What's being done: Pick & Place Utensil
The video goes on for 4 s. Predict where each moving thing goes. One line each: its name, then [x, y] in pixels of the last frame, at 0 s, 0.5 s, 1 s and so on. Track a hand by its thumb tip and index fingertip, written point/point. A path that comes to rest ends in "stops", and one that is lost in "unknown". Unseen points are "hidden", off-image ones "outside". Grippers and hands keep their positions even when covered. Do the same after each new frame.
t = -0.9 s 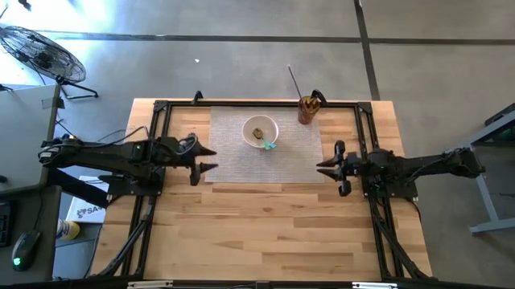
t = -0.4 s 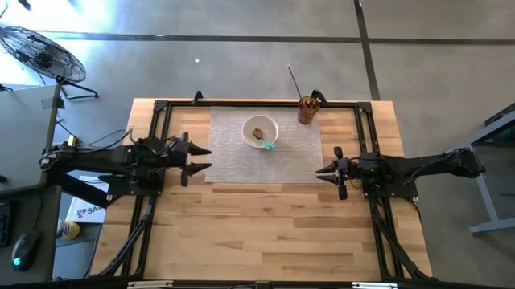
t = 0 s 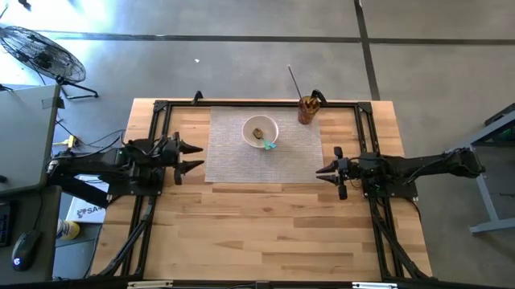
human hand: outside outside outside outside [43, 264]/[24, 247] [43, 261]/[26, 245] [42, 258]/[29, 243] [42, 256]/[32, 242] [43, 254]/[34, 241]

